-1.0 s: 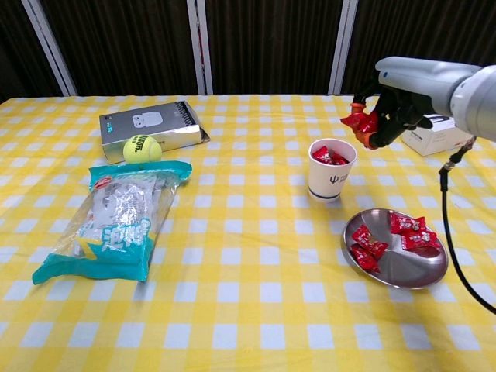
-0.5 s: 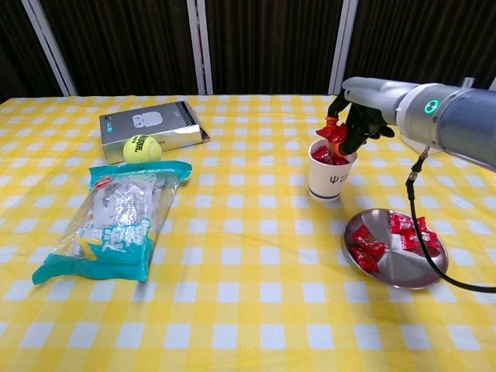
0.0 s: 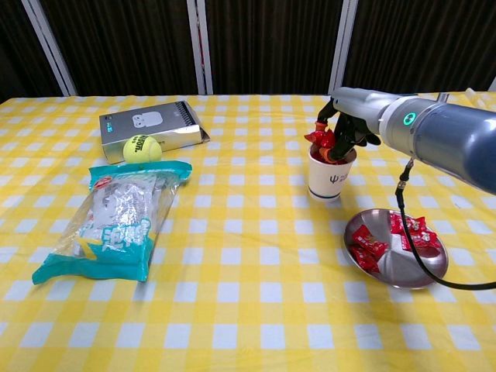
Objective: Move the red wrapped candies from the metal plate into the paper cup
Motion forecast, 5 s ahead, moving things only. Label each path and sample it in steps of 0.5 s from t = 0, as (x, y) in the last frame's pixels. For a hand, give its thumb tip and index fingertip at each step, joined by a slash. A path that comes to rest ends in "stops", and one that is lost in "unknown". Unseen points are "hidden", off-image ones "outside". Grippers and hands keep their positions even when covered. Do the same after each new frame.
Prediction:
red wrapped candy: (321, 138) (331, 148) (340, 153) stops
red wrapped candy: (408, 224) (408, 224) (408, 224) (408, 224) (408, 224) (408, 226) (412, 229) (413, 223) (400, 195) (365, 142) (330, 140)
red wrapped candy: (420, 240) (420, 240) (420, 240) (420, 240) (420, 240) (420, 242) (424, 245) (426, 239) (413, 211) (377, 157) (340, 154)
robot hand with orange fingertips: (322, 151)/(319, 136) (325, 148)/(316, 130) (337, 154)/(323, 124) (375, 193)/(357, 152) (407, 238)/(390, 195) (411, 250)/(399, 213) (411, 247)/(405, 224) (406, 230)/(404, 221) (393, 202)/(391, 192) (359, 148)/(357, 140) (324, 146)/(323, 138)

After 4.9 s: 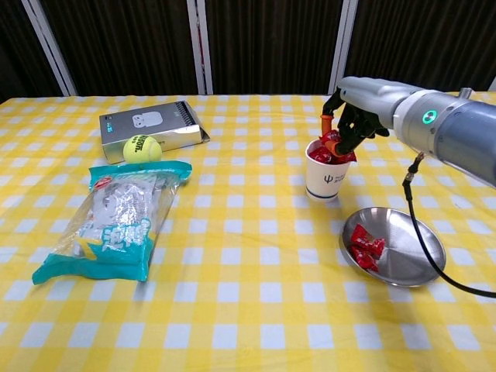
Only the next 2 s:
red wrapped candy: (332, 139) (322, 143) stops
red wrapped candy: (343, 153) (333, 155) stops
robot hand with orange fingertips: (327, 144)/(325, 136) (316, 148)/(313, 139) (324, 139)/(310, 120) (363, 118)/(344, 94) (386, 105)/(363, 78)

